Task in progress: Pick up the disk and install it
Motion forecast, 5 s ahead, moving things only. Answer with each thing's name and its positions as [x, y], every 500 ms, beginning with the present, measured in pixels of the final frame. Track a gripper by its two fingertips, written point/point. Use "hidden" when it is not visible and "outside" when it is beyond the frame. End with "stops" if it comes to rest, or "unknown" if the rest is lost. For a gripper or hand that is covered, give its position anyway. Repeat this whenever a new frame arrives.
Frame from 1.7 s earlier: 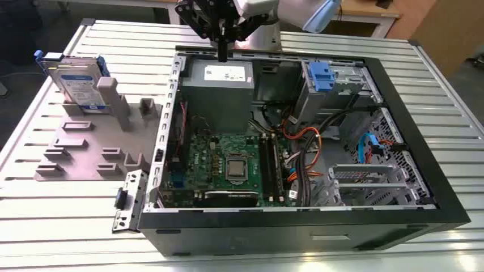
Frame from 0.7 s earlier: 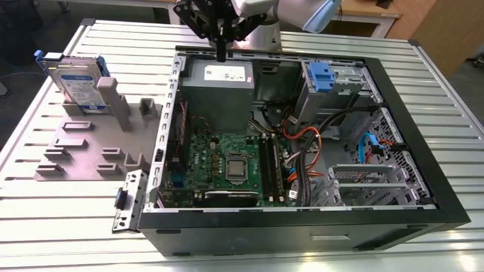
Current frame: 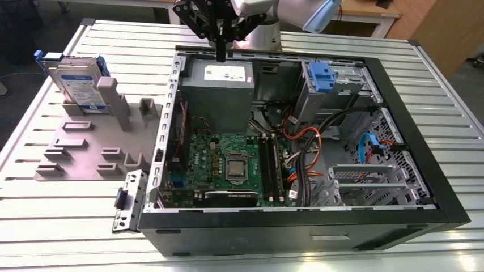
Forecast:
gripper: [223, 59]/[223, 59] [221, 59]/[220, 59] [220, 58]/[219, 58] [218, 58]/[218, 58] [216, 59]/[215, 59] [215, 59]/[214, 59] [213, 59]/[213, 59] [212, 59]/[212, 59] stops

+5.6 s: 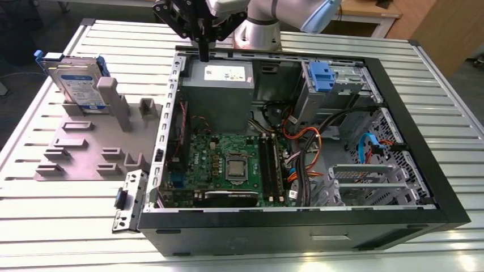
gripper: [207, 58]/[207, 58] [207, 58]/[206, 58] [205, 58]/[205, 58] [204, 58]/[204, 58] [203, 58]/[203, 58] [202, 58]/[201, 58] [200, 58]/[200, 58] [200, 58]/[200, 58] [197, 57]/[197, 57] stops

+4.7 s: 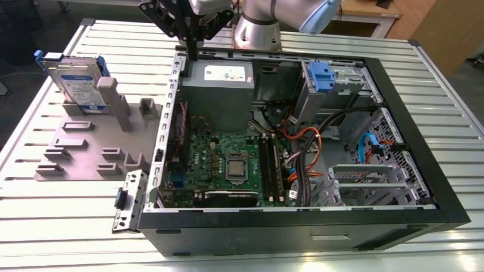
gripper: [196, 57]/[196, 57] [195, 57]/[195, 57] [194, 57]/[194, 57] [194, 57]/[193, 57] [193, 57]/[193, 57] [192, 57]/[192, 57] [192, 57]/[192, 57] [189, 57]/[189, 57] [185, 57]/[184, 57] stops

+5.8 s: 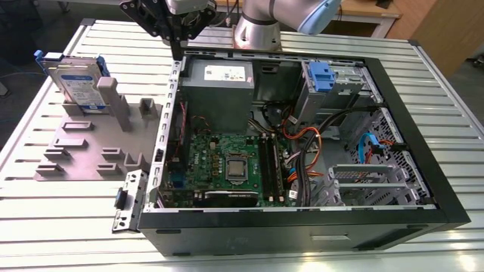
gripper: [181, 57]/[181, 57] [181, 57]/[180, 57] [179, 57]/[178, 57] [179, 57]/[178, 57] [178, 57]/[178, 56] [175, 55]/[174, 55] [174, 55]/[173, 55] [173, 55]/[172, 55] stops

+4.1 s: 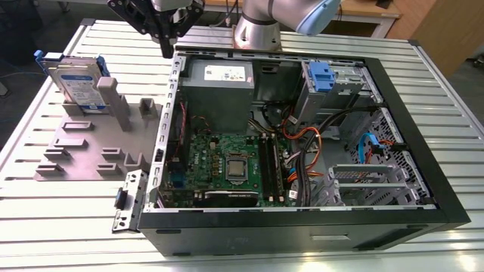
gripper: [171, 55]/[171, 55] [170, 55]/[170, 55] [169, 55]/[169, 55] [169, 55]/[168, 55] [168, 55]/[167, 55] [167, 55]/[166, 55] [166, 55]/[165, 55] [164, 55]/[164, 55] stops

